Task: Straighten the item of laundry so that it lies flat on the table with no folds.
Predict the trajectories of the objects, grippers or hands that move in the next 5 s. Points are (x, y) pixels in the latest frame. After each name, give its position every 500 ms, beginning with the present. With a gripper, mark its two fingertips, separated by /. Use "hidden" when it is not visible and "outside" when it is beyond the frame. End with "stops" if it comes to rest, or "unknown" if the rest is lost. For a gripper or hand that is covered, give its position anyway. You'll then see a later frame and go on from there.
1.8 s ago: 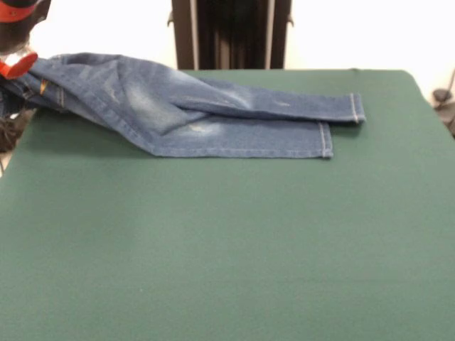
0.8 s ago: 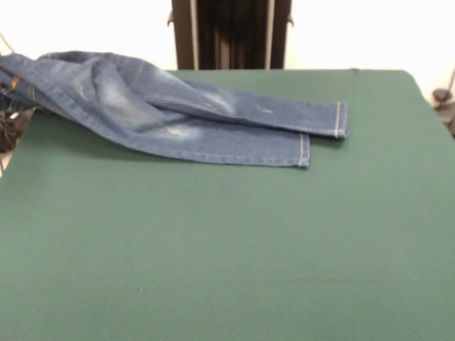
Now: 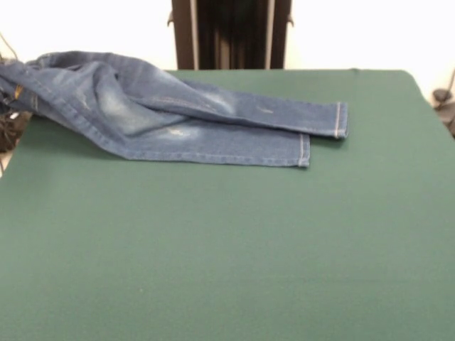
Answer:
gripper: outside outside outside outside outside (13, 86)/outside (78, 85)/(60, 71) (127, 92)/(109, 79) (158, 102)/(140, 90) (183, 100)/(166, 87) (211, 90)/(196, 77)

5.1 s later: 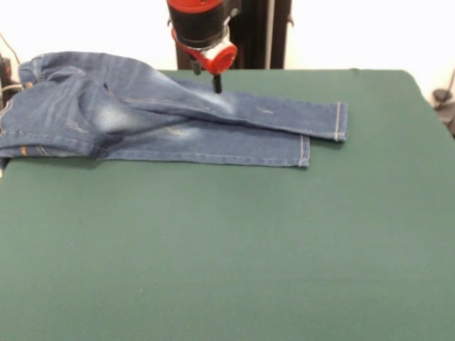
gripper: (213, 90)/(198, 76) (221, 92)/(209, 78) (232, 102)/(222, 86) (255, 107)/(249, 89) (271, 103)/(267, 84) (281, 94)/(277, 75) (281, 101)/(278, 82) (272, 125)/(270, 108) (285, 128)/(285, 110) (299, 124)/(299, 107) (319, 108)/(318, 90)

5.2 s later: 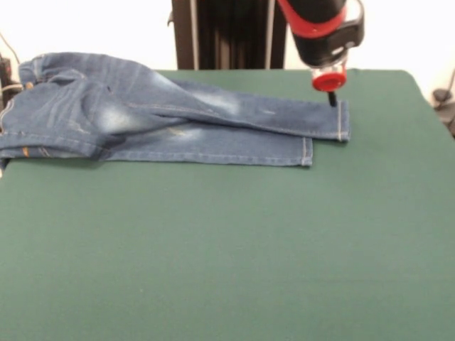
blue denim jeans: (147, 117) (147, 117) (147, 117) (147, 117) (147, 117) (150, 116) (156, 115) (162, 115) (176, 114) (198, 111) (203, 110)
gripper: (330, 100)/(328, 82) (339, 101)/(337, 83) (334, 105)/(333, 87) (333, 107)/(333, 94) (333, 103)/(333, 103) (341, 103)/(341, 103) (360, 100)/(360, 100) (364, 101)/(364, 101) (384, 93)/(384, 93) (403, 83)/(403, 83) (402, 86)/(412, 75)

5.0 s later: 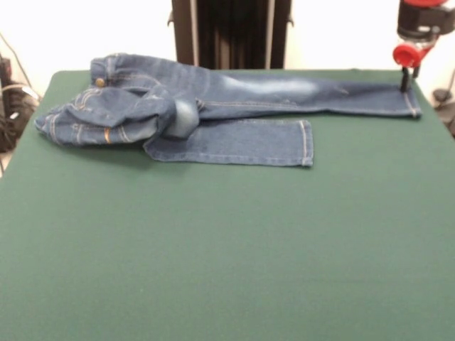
blue denim jeans: (203, 110) (203, 110) (203, 110) (202, 110) (199, 110) (194, 111) (192, 111) (193, 111) (197, 111) (199, 111) (200, 111)
gripper: (402, 86)/(412, 75) (402, 86)/(409, 76) (398, 85)/(405, 74) (378, 86)/(384, 74) (349, 86)/(356, 74) (309, 92)/(319, 81) (297, 93)/(308, 83) (305, 91)/(316, 80) (326, 84)/(336, 74) (354, 88)/(363, 77) (393, 102)/(402, 91)

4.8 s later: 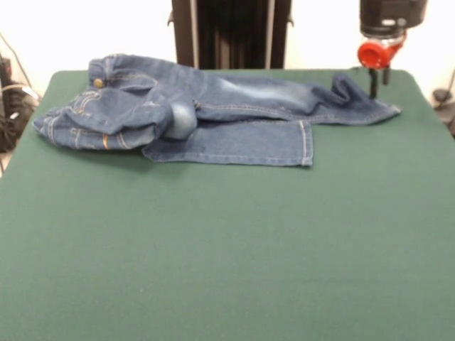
gripper: (371, 92)/(380, 82) (406, 107)/(415, 96) (428, 111)/(437, 99) (401, 104)/(410, 92) (326, 101)/(340, 91) (289, 113)/(305, 106) (285, 118)/(301, 112) (284, 119)/(301, 112) (283, 117)/(298, 107) (269, 111)/(284, 99) (249, 103)/(265, 90)

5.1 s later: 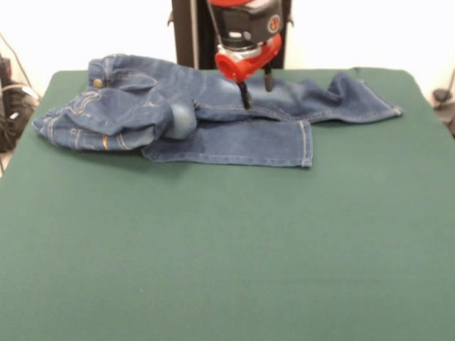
gripper: (247, 103)/(263, 90) (246, 116)/(263, 103) (258, 139)/(277, 127) (269, 156)/(291, 146) (270, 178)/(293, 168) (269, 186)/(291, 175) (269, 184)/(290, 171) (294, 163)/(312, 149) (316, 150)/(331, 135) (315, 151)/(327, 136) (314, 151)/(324, 136)

